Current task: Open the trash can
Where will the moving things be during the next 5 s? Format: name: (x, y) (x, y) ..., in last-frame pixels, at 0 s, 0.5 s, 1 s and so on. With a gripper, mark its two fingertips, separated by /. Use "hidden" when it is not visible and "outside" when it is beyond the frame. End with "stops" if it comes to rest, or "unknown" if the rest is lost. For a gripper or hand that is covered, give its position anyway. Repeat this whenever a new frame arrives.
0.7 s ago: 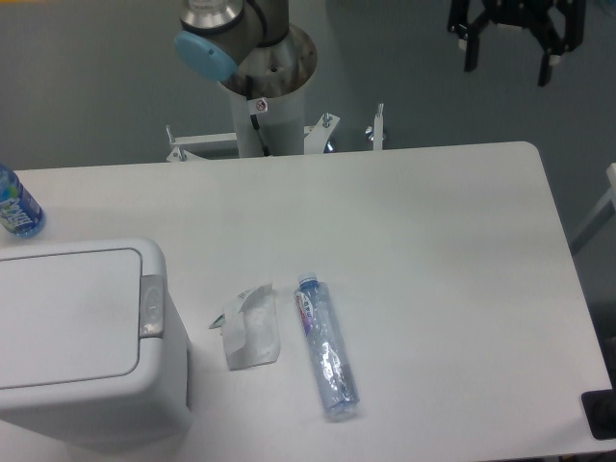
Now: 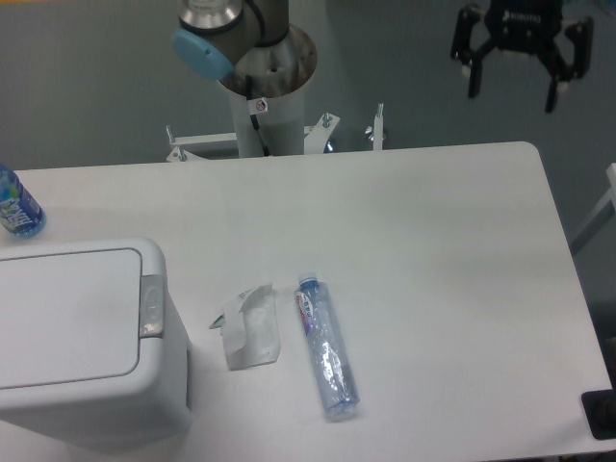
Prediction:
gripper: (546, 105)/(475, 93) (524, 187)/(447, 180) (442, 248)/(368, 251) (382, 271)/(316, 284) (320, 293)/(252, 297) (277, 311)/(204, 311) (250, 315)/(177, 313) (244, 316)/(170, 313) (239, 315)/(165, 312) stops

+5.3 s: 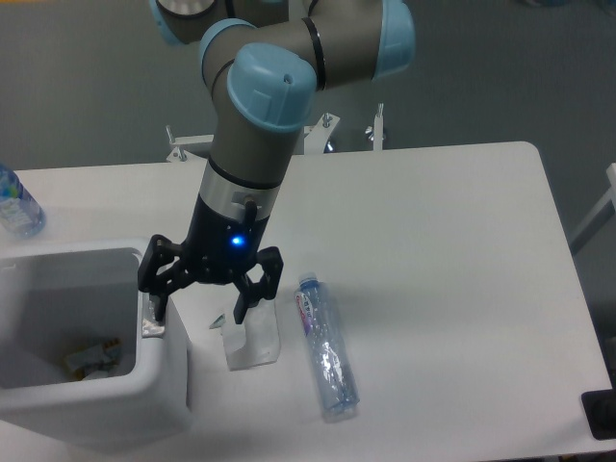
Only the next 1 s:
gripper: (235, 318)/(162, 315) (235, 318)/(161, 314) (311, 301)/(226, 296)

